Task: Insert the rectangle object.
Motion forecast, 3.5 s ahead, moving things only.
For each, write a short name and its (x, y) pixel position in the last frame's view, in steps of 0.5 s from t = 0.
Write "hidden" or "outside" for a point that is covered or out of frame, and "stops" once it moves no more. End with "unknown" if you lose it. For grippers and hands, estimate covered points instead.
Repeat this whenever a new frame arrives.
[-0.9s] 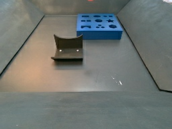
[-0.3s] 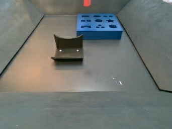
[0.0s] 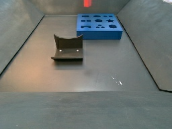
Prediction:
red rectangular peg: (88, 3) (88, 3) (88, 3) (87, 5) (87, 7) (86, 8) (85, 9) (85, 10)

